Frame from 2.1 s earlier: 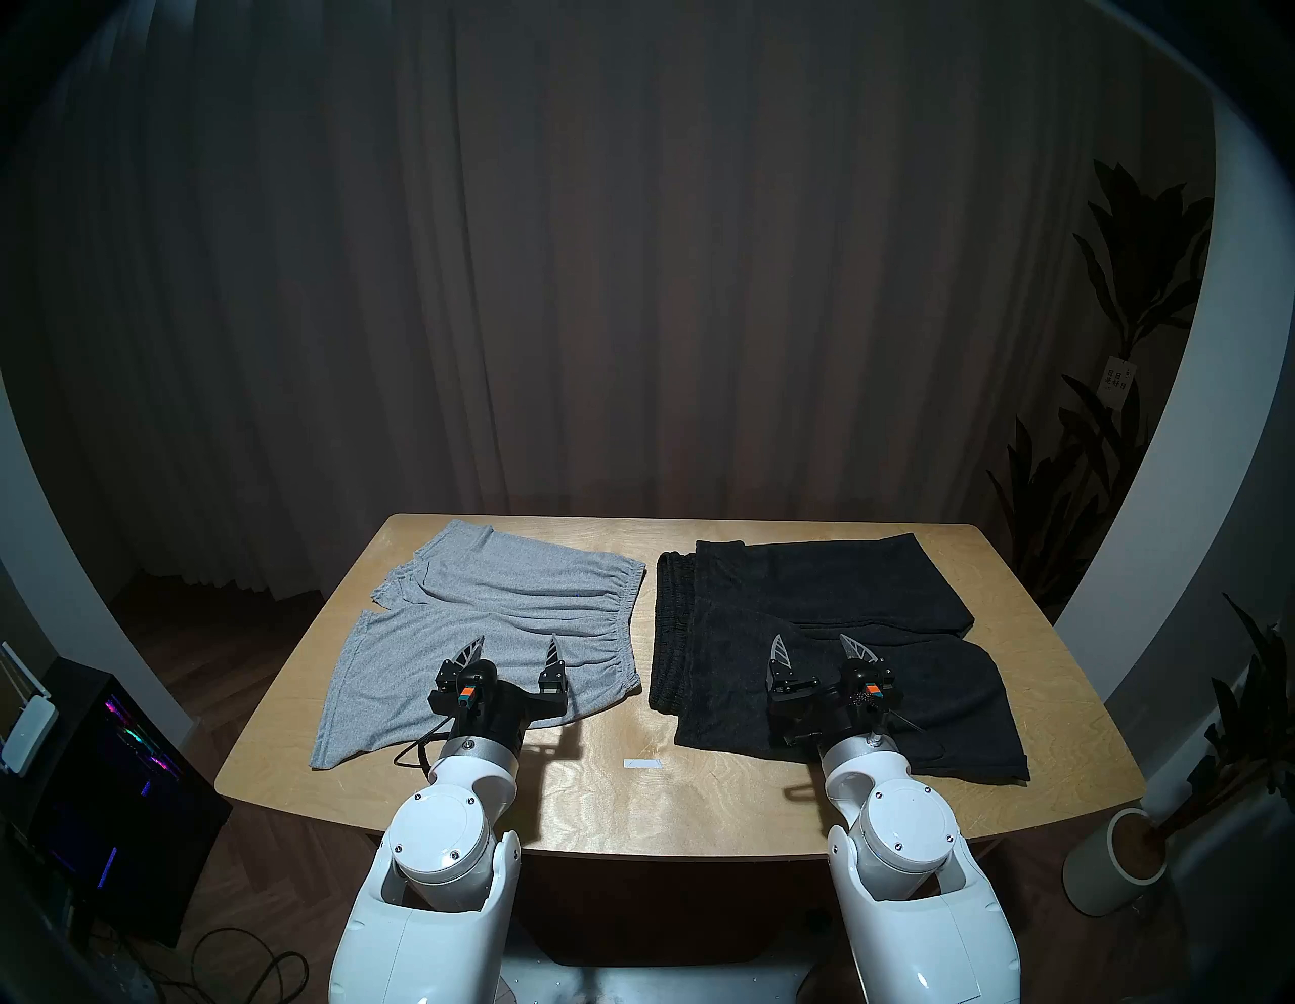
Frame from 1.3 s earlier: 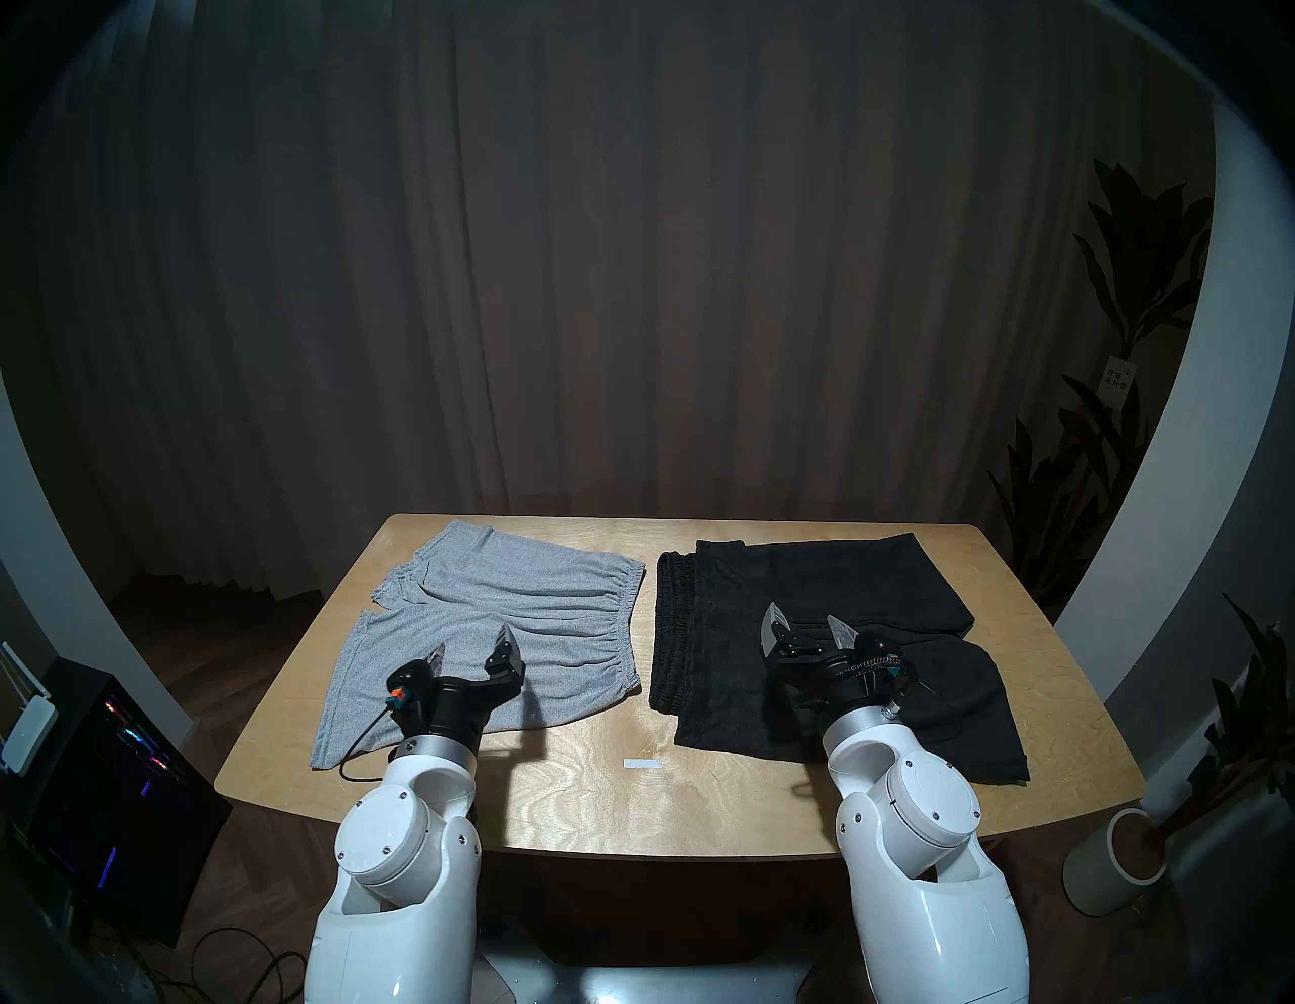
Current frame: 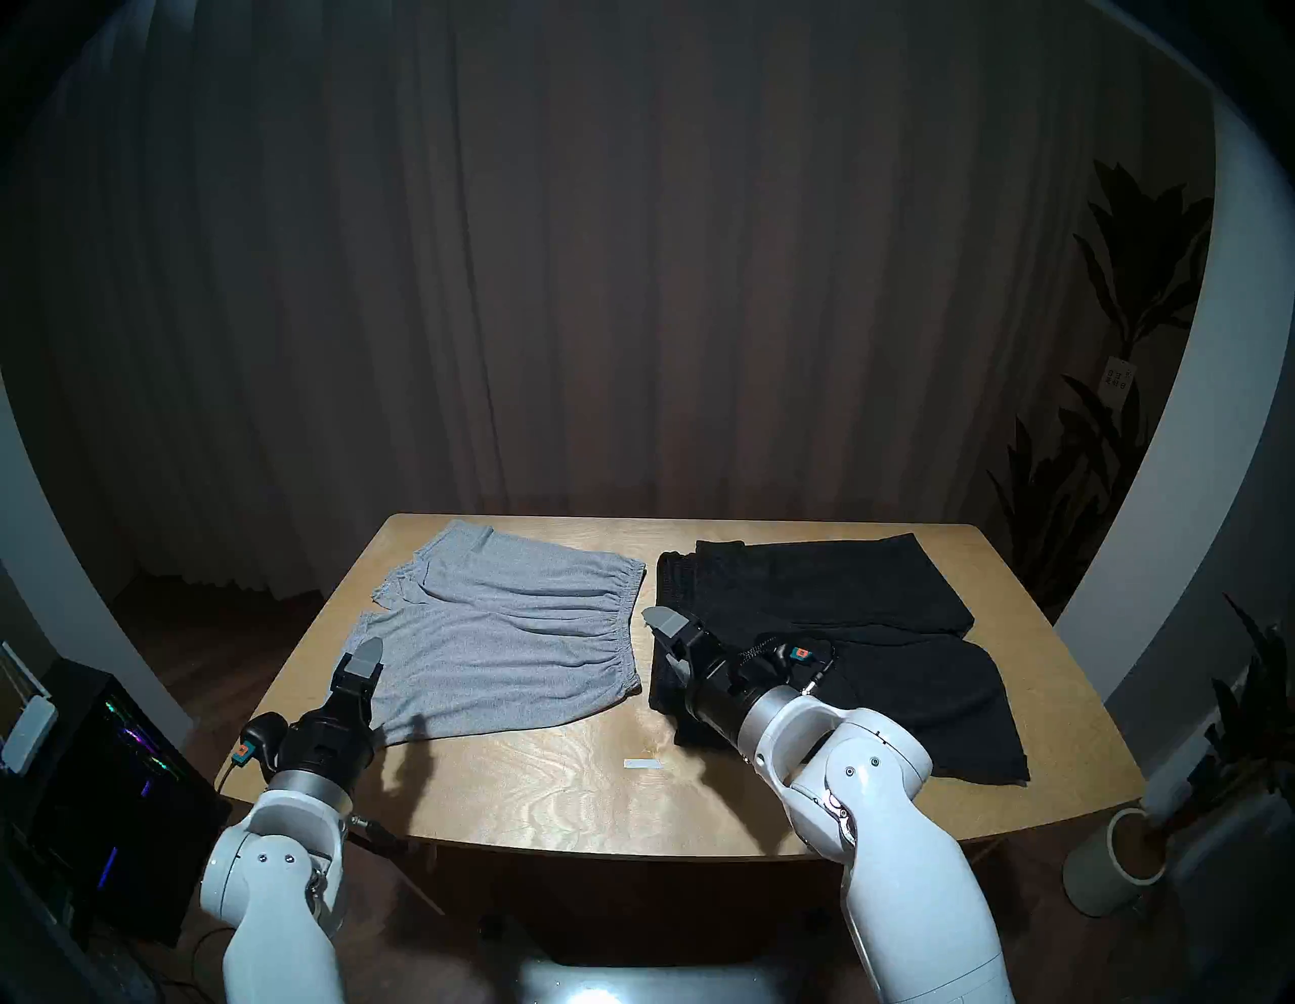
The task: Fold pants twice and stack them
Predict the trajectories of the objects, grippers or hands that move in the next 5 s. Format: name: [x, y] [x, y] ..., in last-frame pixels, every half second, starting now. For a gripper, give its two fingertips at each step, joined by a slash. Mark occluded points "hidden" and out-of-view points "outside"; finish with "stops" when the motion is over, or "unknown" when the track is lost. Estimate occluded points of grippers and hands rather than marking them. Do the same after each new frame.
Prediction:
robot's left gripper: [367, 689]/[380, 643] [344, 697]/[349, 649] [358, 743]/[351, 688] [359, 754]/[356, 692] [367, 775]/[368, 710] [360, 781]/[361, 715] [372, 770]/[374, 706] [374, 760]/[378, 697] [377, 751]/[382, 690] [375, 753]/[381, 693] [360, 763]/[365, 705]
robot's right gripper: [665, 656]/[641, 614] [662, 656]/[643, 606] [657, 669]/[648, 611] [649, 703]/[636, 645] [644, 715]/[628, 660] [633, 726]/[624, 666] [627, 721]/[616, 663] [619, 712]/[607, 657] [613, 707]/[600, 652] stops

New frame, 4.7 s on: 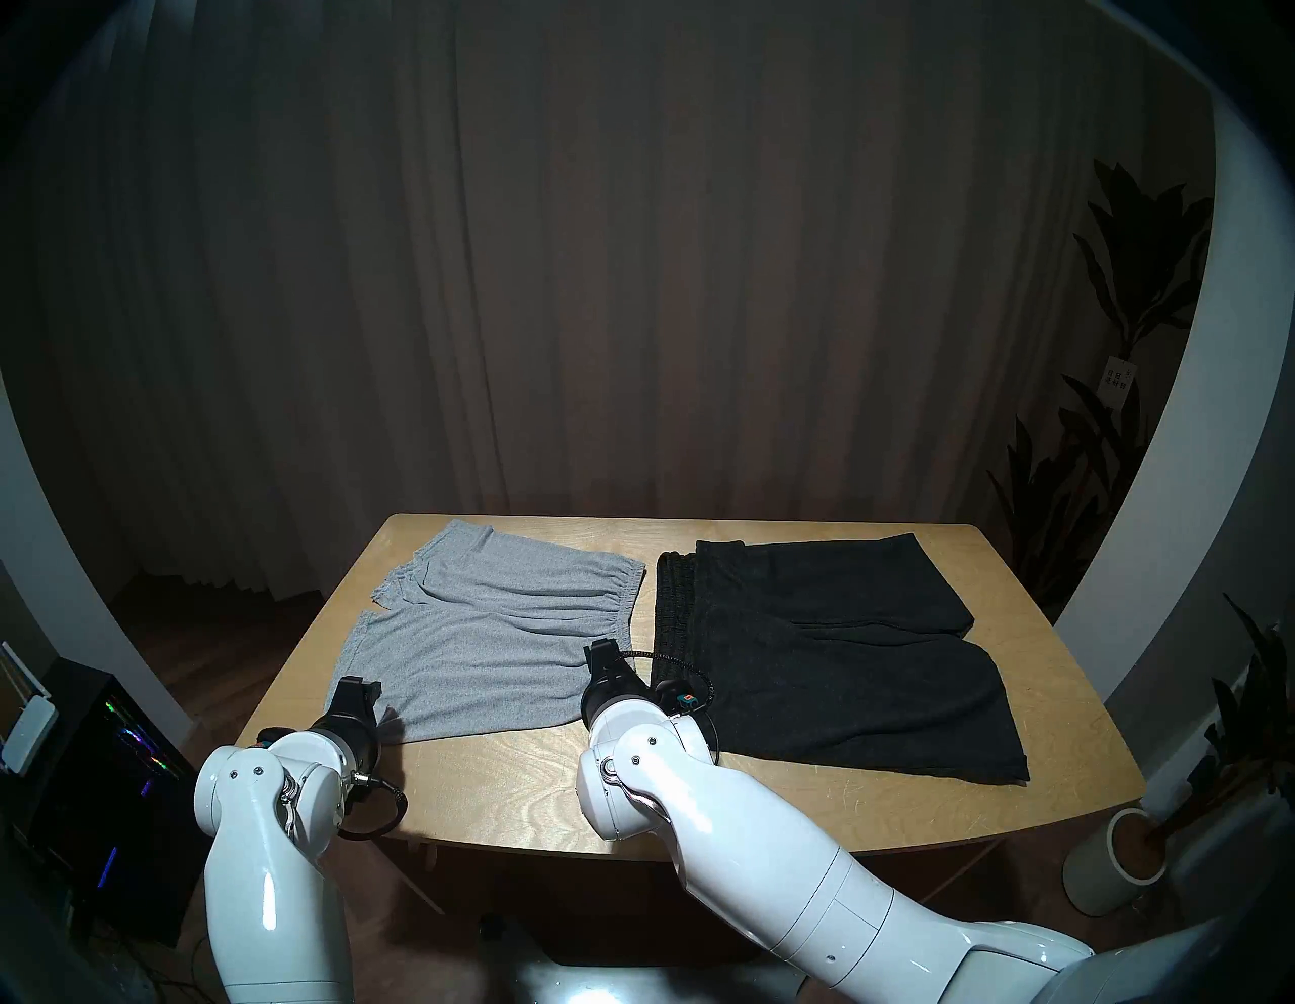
robot's left gripper: [371, 753]/[378, 695] [360, 770]/[365, 712] [354, 759]/[361, 702] [353, 762]/[359, 706] [358, 747]/[360, 727] [364, 737]/[364, 735] [355, 745]/[355, 743] [346, 764]/[346, 762] [340, 769]/[340, 767] [334, 768]/[334, 766] [340, 726]/[340, 725]
robot's right gripper: [607, 701]/[595, 651] [606, 699]/[595, 652] [608, 699]/[597, 651] [611, 707]/[600, 660] [607, 690]/[604, 677] [612, 687]/[612, 686] [622, 699]/[621, 697] [615, 707]/[614, 705] [624, 721]/[623, 719] [629, 723]/[629, 721] [627, 691]/[627, 689]

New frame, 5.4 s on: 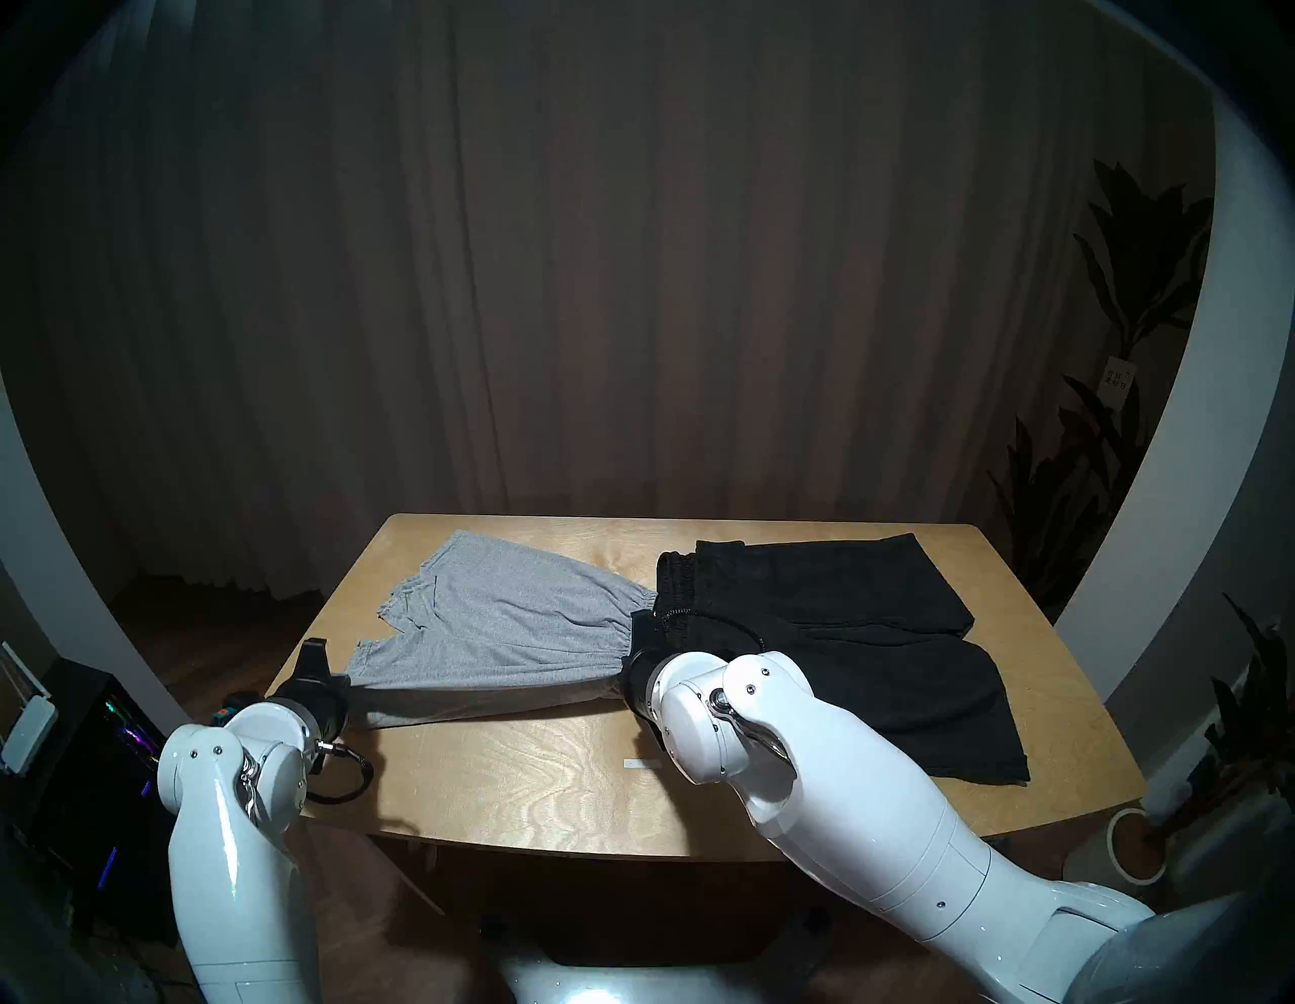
gray shorts: [494, 634] [496, 625] [498, 619] [501, 613] [504, 606] [507, 600] stops
robot's left gripper: [346, 677]/[346, 675] [364, 626]/[364, 625] [380, 607]/[380, 606] [394, 579]/[394, 578] [409, 564]/[410, 562] [428, 548]/[428, 547] [447, 539]/[448, 538] [449, 531]/[450, 530] [454, 527]/[455, 526] stops
robot's right gripper: [622, 665]/[622, 663] [619, 641]/[619, 639] [613, 623]/[613, 621] [617, 613]/[617, 611] [629, 606]/[628, 605] [636, 597]/[636, 595] [642, 592]/[642, 590] [650, 592]/[650, 591] [650, 590]/[650, 588] [649, 585]/[650, 584] [647, 584]/[650, 574]

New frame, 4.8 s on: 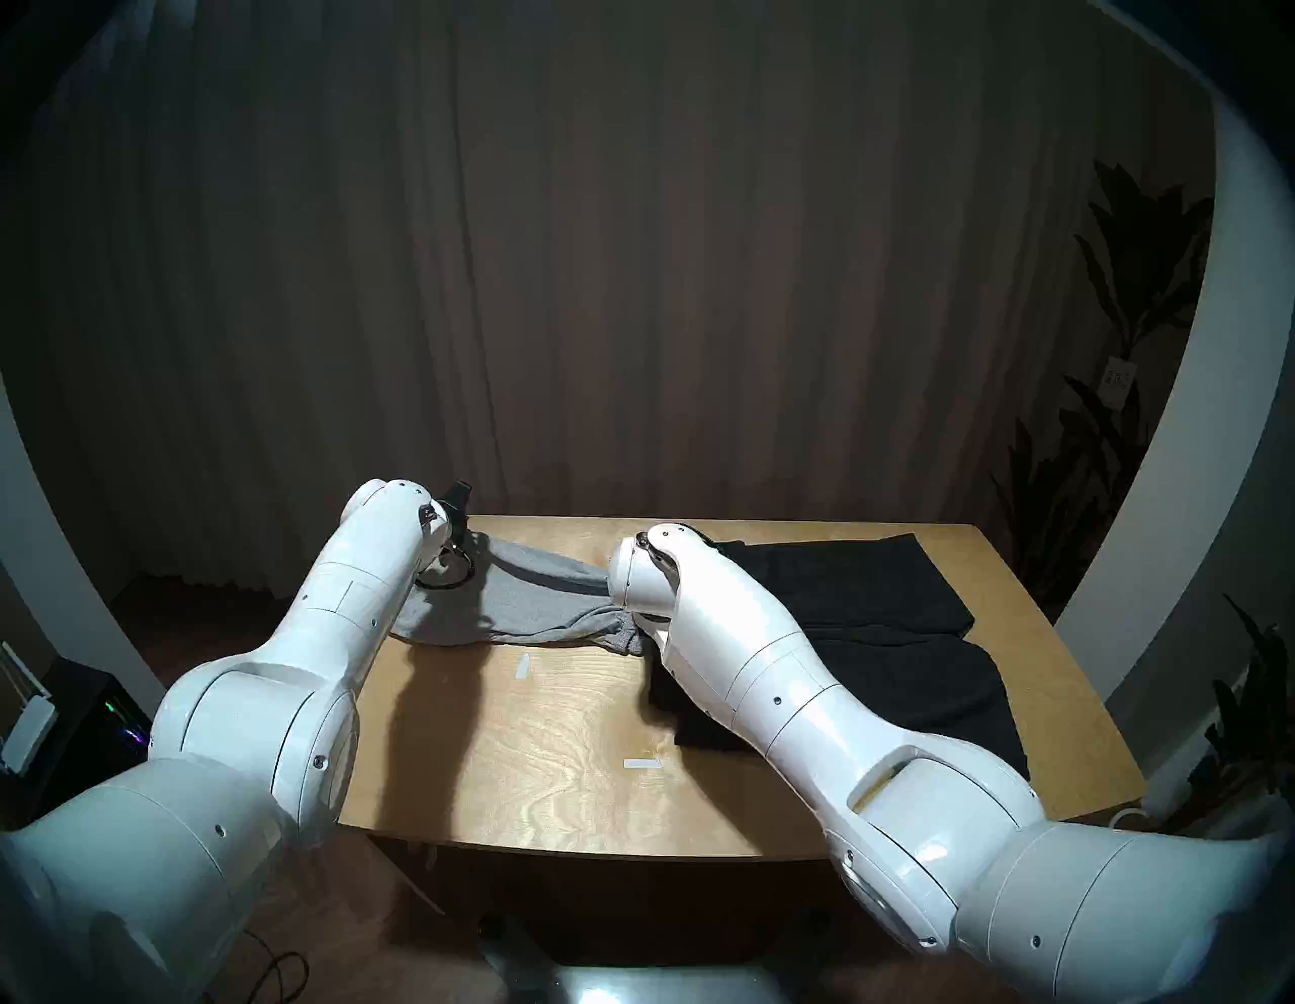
robot's left gripper: [459, 527]/[460, 525] [462, 527]/[469, 517] [461, 526]/[476, 504] [457, 530]/[483, 493] [460, 517]/[485, 478] [443, 498]/[466, 458] [392, 507]/[410, 465] [365, 492]/[379, 449] [361, 497]/[372, 455] [359, 518]/[366, 476] [359, 523]/[361, 482]
robot's right gripper: [649, 582]/[649, 580] [644, 596]/[652, 559] [645, 602]/[657, 554] [649, 592]/[663, 544] [651, 577]/[666, 529] [648, 557]/[664, 510] [633, 550]/[644, 501] [631, 508]/[637, 456] [630, 527]/[632, 475] [648, 538]/[648, 486] [674, 543]/[675, 490]

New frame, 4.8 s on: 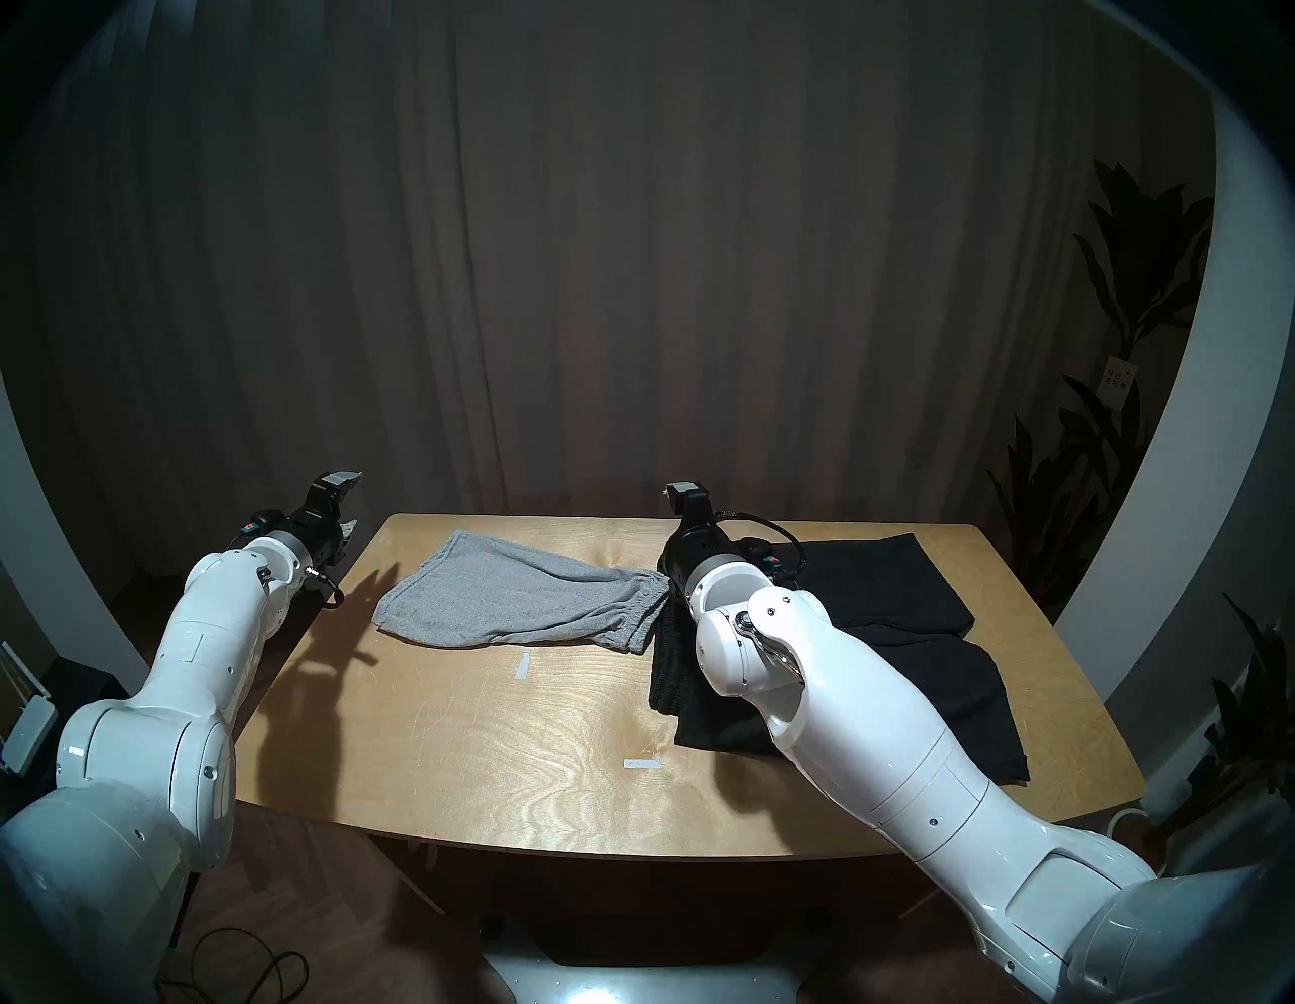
robot's left gripper: [355, 518]/[359, 476] [375, 527]/[373, 487] [382, 533]/[374, 494] [398, 559]/[389, 522] [410, 572]/[401, 535] [397, 603]/[397, 563] [371, 627]/[375, 581] [361, 655]/[360, 603] [362, 656]/[365, 603] [371, 663]/[371, 611] [387, 648]/[390, 597]
robot's right gripper: [666, 539]/[667, 486] [682, 551]/[683, 498] [693, 565]/[696, 511] [692, 581]/[696, 528] [682, 601]/[687, 547] [672, 611]/[678, 556] [668, 610]/[674, 555] stops

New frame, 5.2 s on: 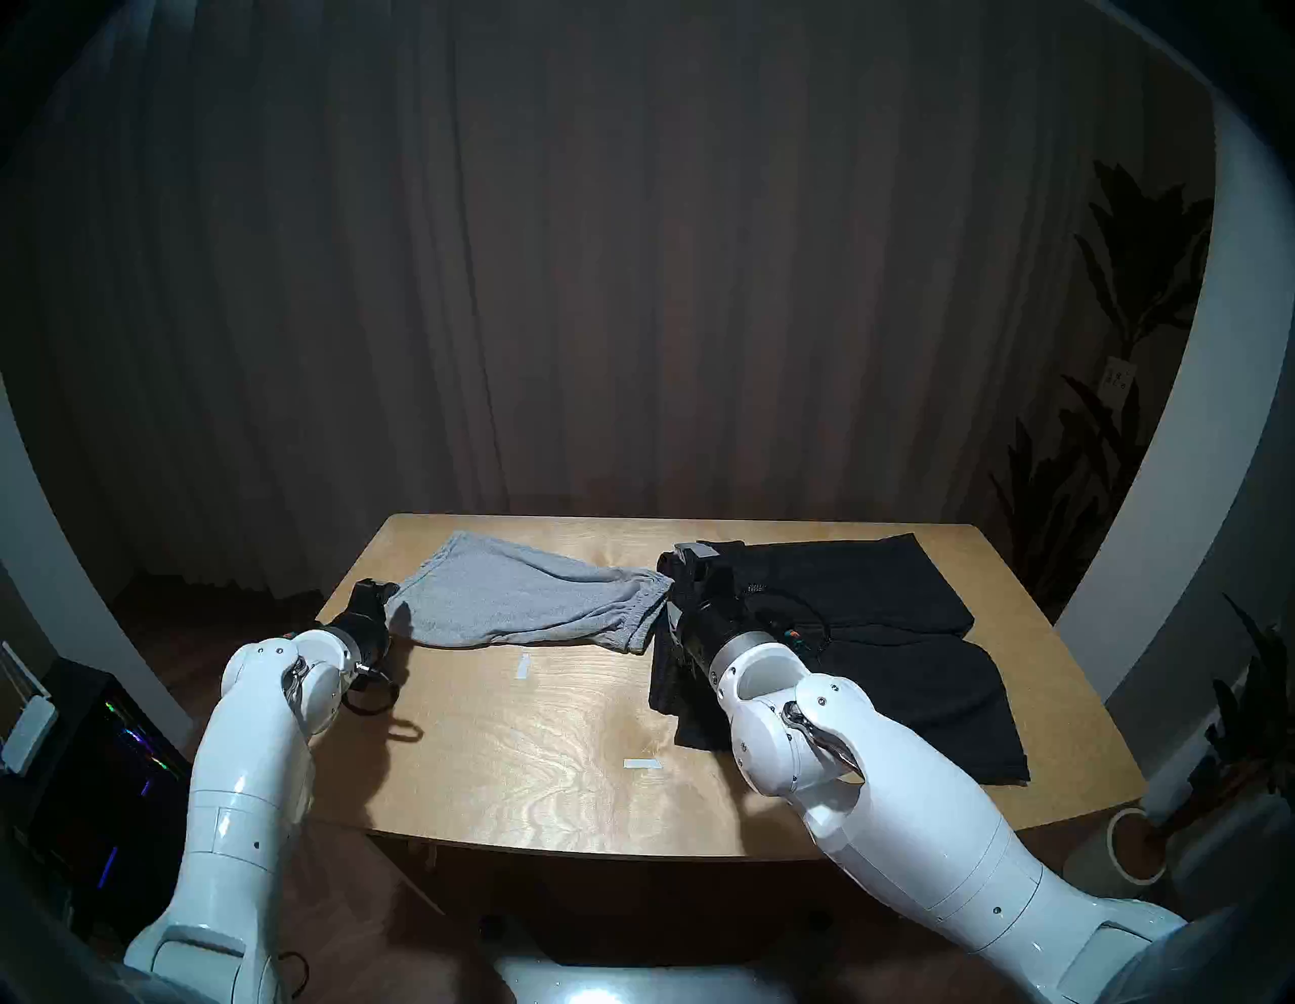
gray shorts: [518, 597] [522, 597] [526, 595] [531, 595] [534, 595] [534, 595] [534, 595] [531, 597] [533, 598] [538, 599] [544, 599]
robot's left gripper: [393, 639]/[399, 590] [402, 621]/[413, 576] [412, 608]/[425, 567] [421, 599]/[438, 560] [426, 601]/[443, 568] [434, 593]/[441, 581] [437, 588]/[438, 587] [436, 591]/[436, 590] [428, 594]/[429, 592] [448, 596]/[449, 595] [456, 573]/[457, 571]
robot's right gripper: [668, 600]/[675, 546] [675, 596]/[683, 542] [680, 593]/[688, 539] [683, 591]/[692, 537] [688, 589]/[697, 535] [691, 588]/[702, 535] [684, 594]/[694, 540] [673, 599]/[682, 546] [668, 602]/[676, 548] [681, 606]/[691, 552] [692, 609]/[702, 556]

